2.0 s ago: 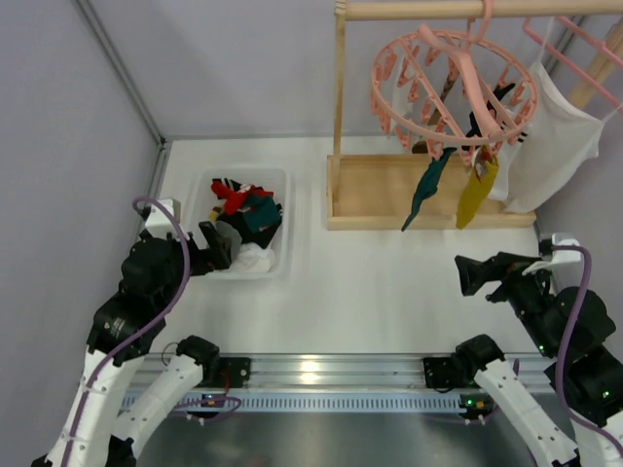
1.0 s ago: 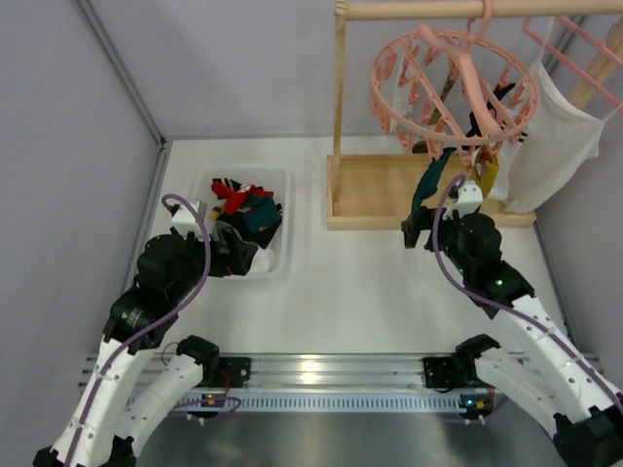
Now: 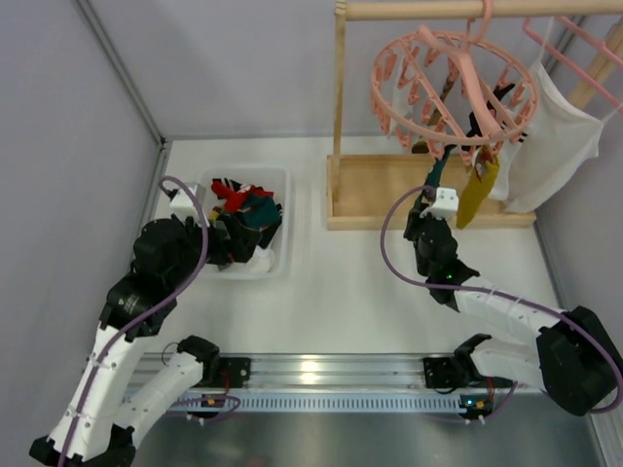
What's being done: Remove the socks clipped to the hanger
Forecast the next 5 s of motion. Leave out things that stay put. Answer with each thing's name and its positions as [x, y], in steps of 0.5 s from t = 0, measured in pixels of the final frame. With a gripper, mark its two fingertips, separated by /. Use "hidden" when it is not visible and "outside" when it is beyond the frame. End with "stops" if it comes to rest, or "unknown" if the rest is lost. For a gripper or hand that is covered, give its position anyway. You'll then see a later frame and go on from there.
teal sock: [429, 187] [405, 200] [390, 214] [384, 218] [383, 222] [382, 223] [382, 226] [369, 271] [374, 277] [292, 251] [230, 237]
yellow sock: [476, 189] [476, 190] [466, 188] [462, 194] [467, 190] [470, 190] [470, 191] [476, 189] [487, 186] [486, 187] [490, 184]
white sock with black stripes: [506, 165] [505, 165] [499, 165] [497, 175] [501, 168] [499, 168] [504, 169] [501, 166] [500, 160] [494, 160] [494, 160]
black sock: [486, 115] [485, 115] [491, 117] [497, 121] [492, 117] [492, 117] [493, 117] [489, 116] [481, 115] [479, 115] [476, 114]
brown striped sock: [435, 115] [435, 115] [449, 105] [454, 112] [449, 108] [450, 107] [452, 107] [447, 104] [434, 112] [429, 114] [427, 114]
plain white sock: [401, 95] [400, 95] [409, 88] hidden hidden hidden hidden hidden [392, 105] [391, 109] [390, 113]
robot's left gripper: [228, 232]/[260, 233] [289, 159]/[326, 162] [383, 151]/[424, 163] [391, 142]/[429, 153] [399, 137]/[432, 149] [416, 144]/[441, 154] [425, 147]/[435, 151] [415, 147]/[443, 157] [306, 184]/[345, 188] [170, 226]/[208, 210] [127, 249]/[165, 230]
robot's right gripper: [414, 208]/[415, 208] [384, 220]/[385, 220] [373, 230]/[374, 230] [366, 234]/[366, 234] [367, 238]/[367, 237] [365, 239]/[366, 238] [366, 243]/[366, 243] [371, 252]/[372, 251] [373, 260]/[373, 259] [288, 244]/[288, 243] [218, 228]/[222, 221]

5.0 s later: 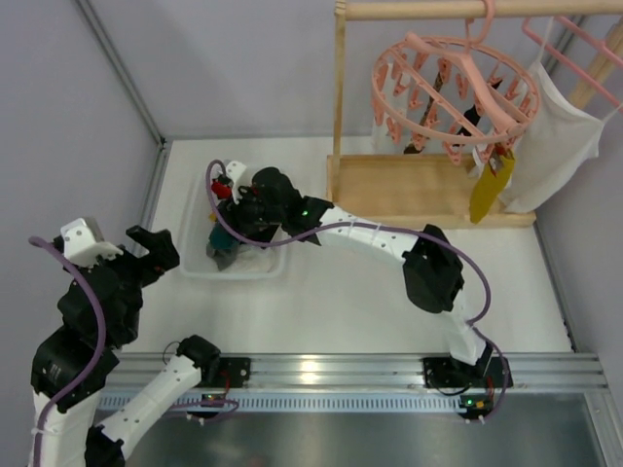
yellow sock: [491, 184] [489, 185] [487, 186] [486, 185] [484, 185] [480, 185] [448, 190] [398, 195] [380, 197] [369, 200] hidden
white sock with black stripes: [494, 160] [494, 160] [494, 161] [494, 161] [495, 161] [499, 161] [498, 164] [473, 184] [467, 196] stops
black sock: [476, 114] [478, 114] [480, 115] [480, 115] [480, 115] [480, 116] [480, 118] [485, 140] [509, 161] [512, 165] [507, 165]
brown striped sock: [427, 114] [428, 114] [428, 114] [429, 114] [430, 114] [430, 114] [430, 114] [461, 115] [483, 121] [489, 124] [493, 126]
plain white sock: [389, 113] [390, 111] [391, 109] [391, 109] [392, 109] [392, 109] [393, 107] [423, 91] [449, 90] [458, 87] [464, 86]
robot's left gripper: [127, 250]/[166, 231] [157, 252]/[196, 239] [215, 252]/[250, 251] [221, 252]/[255, 253] [226, 254]/[258, 258] [227, 254]/[260, 259] [240, 195]/[273, 196] [344, 152]/[387, 166] [374, 126]/[420, 141] [363, 126]/[405, 138] [372, 130]/[407, 143]
robot's right gripper: [215, 232]/[224, 220] [265, 242]/[287, 217] [390, 237]/[427, 229] [450, 227]/[487, 237] [448, 211]/[475, 219] [463, 203]/[463, 203] [417, 209]/[417, 209] [367, 219]/[367, 219] [346, 228]/[347, 228] [340, 230]/[340, 230] [333, 228]/[333, 227]

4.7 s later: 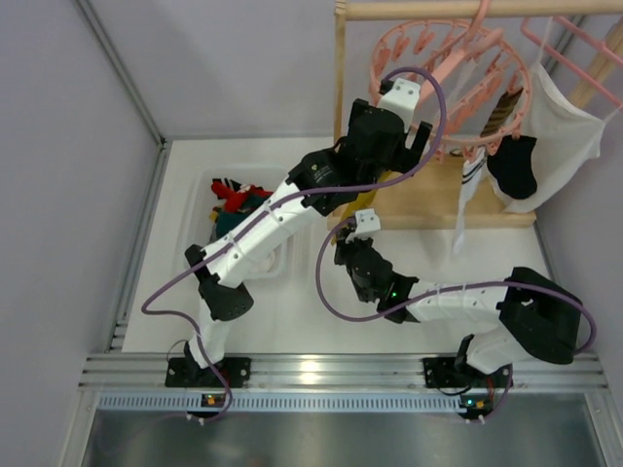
yellow sock: [365, 201] hidden hidden [342, 262] [345, 265] [314, 256] [257, 246] [240, 250] [247, 252] stops
white sock with black stripes: [467, 196] [464, 195] [461, 194] [451, 193] [449, 194] [453, 195] [449, 195] [451, 194] stops
black sock: [513, 166] [502, 165] [491, 163] [493, 170] [492, 176] [491, 173] [491, 174] [490, 175] [495, 173] stops
brown striped sock: [492, 125] [494, 127] [496, 130] [495, 135] [494, 136] [495, 135] [496, 134] [496, 135] stops
plain white sock: [461, 86] [466, 86] [470, 86] [474, 87] [475, 90] [471, 92] stops
robot's left gripper: [371, 132]/[411, 146] [374, 130]/[405, 143] [374, 125]/[399, 136] [385, 126]/[393, 129] [363, 130]/[396, 142] [227, 164]/[272, 158] [155, 219]/[197, 202] [143, 242]/[183, 223] [147, 245]/[185, 226] [164, 243]/[203, 228] [181, 243]/[221, 234]
robot's right gripper: [336, 228]/[337, 228] [331, 227]/[332, 227] [328, 229]/[328, 229] [327, 233]/[328, 233] [350, 261]/[351, 260] [335, 255]/[335, 255] [239, 227]/[240, 227] [232, 253]/[234, 250] [230, 242]/[247, 222] [350, 226]/[378, 213] [438, 214]/[462, 218]

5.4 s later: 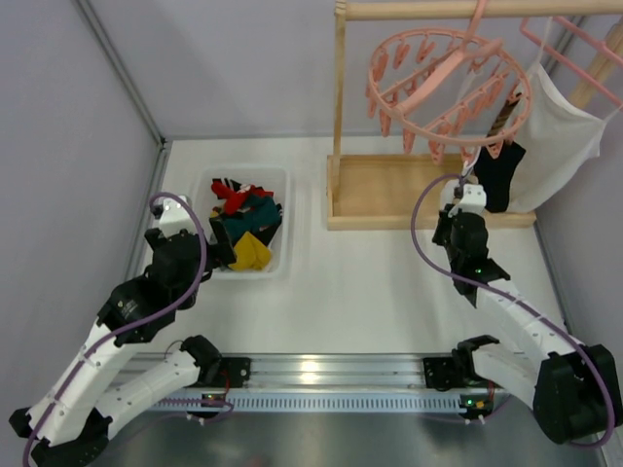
white sock with black stripes: [454, 193] [442, 197] [412, 209] [409, 221] [410, 223] [406, 226] [399, 234] [384, 266] [386, 268] [359, 268] [289, 221]
black sock: [498, 175] [487, 170] [480, 180] [490, 188] [476, 182] [473, 184] [467, 181] [487, 178] [488, 179] [504, 173] [510, 176]
brown striped sock: [494, 138] [484, 144] [485, 152] [501, 161] [489, 149] [488, 150] [493, 153] [507, 157] [495, 145] stops
plain white sock: [467, 92] [470, 96] [481, 101] [491, 106] [484, 104] [481, 105] [481, 107] [484, 109] [480, 102] [469, 96] [468, 98]
robot's left gripper: [188, 242]/[228, 235] [243, 178]/[284, 173] [403, 160]/[447, 177] [417, 145]/[458, 163] [428, 149]/[462, 161] [436, 153]/[468, 163] [439, 151]/[462, 158] [445, 151]/[453, 153] [409, 177]/[442, 187] [255, 183]/[289, 173] [153, 229]/[188, 208]
robot's right gripper: [441, 218]/[442, 218] [412, 224]/[413, 224] [383, 235]/[383, 235] [386, 235]/[386, 235] [387, 241]/[388, 241] [381, 249]/[382, 248] [377, 253]/[378, 253] [376, 258]/[376, 257] [377, 262]/[377, 262] [362, 264]/[362, 264] [277, 213]/[277, 213]

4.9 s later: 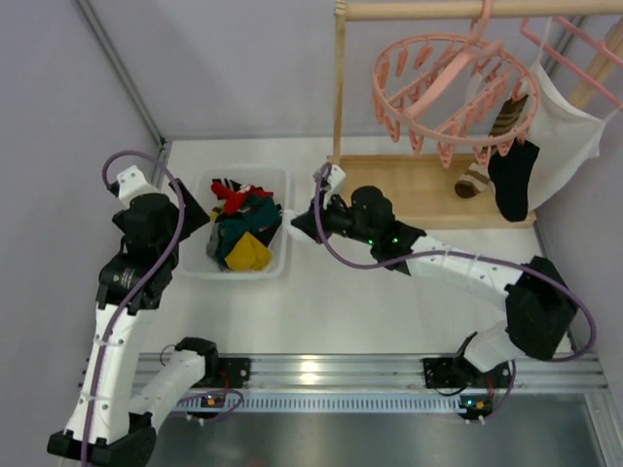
white sock with black stripes: [297, 224] [229, 201] [226, 200] [228, 200] [228, 200] [228, 200] [228, 200] [228, 200] [228, 200] [228, 200] hidden
black sock: [513, 179] [484, 156] [515, 162] [496, 157] [508, 159] [499, 157] [504, 159] [496, 159] [487, 176] [463, 186] [428, 196]
brown striped sock: [493, 146] [484, 134] [489, 139] [485, 133] [486, 135] [485, 134] [486, 134] [486, 132] [484, 138] [503, 136] [497, 171]
plain white sock: [470, 97] [453, 100] [454, 105] [452, 102] [449, 104] [450, 102] [450, 103] [451, 103] [455, 102] [485, 108] [492, 146]
robot's left gripper: [161, 224]/[196, 204] [135, 244]/[171, 220] [148, 248]/[184, 227] [196, 252]/[230, 243] [205, 251]/[238, 245] [211, 253]/[244, 249] [216, 254]/[249, 252] [217, 254]/[250, 253] [217, 254]/[250, 253] [229, 233]/[260, 230] [287, 173]/[325, 177]
robot's right gripper: [291, 221]/[291, 221] [215, 201]/[226, 187] [244, 231]/[262, 210] [385, 220]/[417, 209] [472, 209]/[503, 227] [491, 184]/[522, 201] [488, 173]/[518, 180] [484, 168]/[499, 168] [481, 176]/[481, 176] [454, 183]/[454, 183] [411, 199]/[412, 199]

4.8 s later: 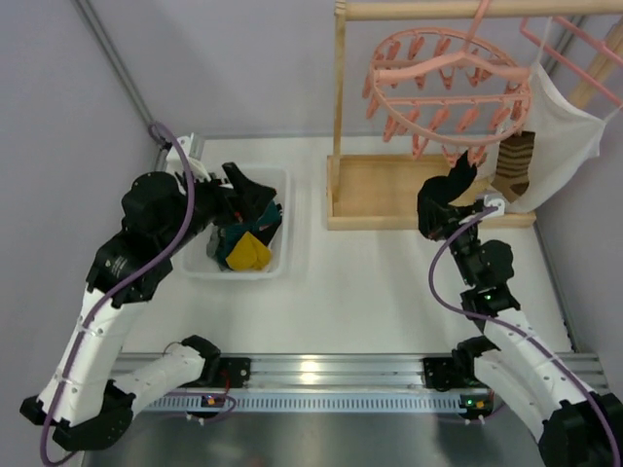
black sock: [443, 194] [404, 199] [384, 199] [369, 200] [360, 202] [357, 202] [355, 203] [352, 206] [348, 227] [355, 254] [349, 258]
brown striped sock: [510, 168] [475, 175] [467, 180] [455, 184] [444, 186] [443, 186] [442, 186] [441, 186] [445, 188] [457, 192] [463, 193]
plain white sock: [496, 141] [484, 153] [492, 158] [494, 168] [492, 178] [489, 176] [485, 173] [484, 174] [486, 171] [497, 172] [482, 163]
robot's left gripper: [242, 193]/[275, 191] [344, 152]/[386, 160] [363, 123]/[407, 135] [368, 127]/[409, 144] [367, 127]/[401, 145] [370, 118]/[399, 133] [374, 125]/[403, 140] [376, 126]/[392, 133] [382, 128]/[395, 134] [363, 128]/[401, 142] [260, 155]/[305, 158]
robot's right gripper: [428, 197]/[429, 197] [390, 206]/[391, 205] [367, 204]/[367, 204] [344, 197]/[345, 197] [335, 196]/[335, 196] [333, 198]/[333, 198] [330, 198]/[330, 198] [328, 200]/[328, 199] [334, 217]/[335, 217] [360, 253]/[360, 253] [345, 247]/[346, 247]

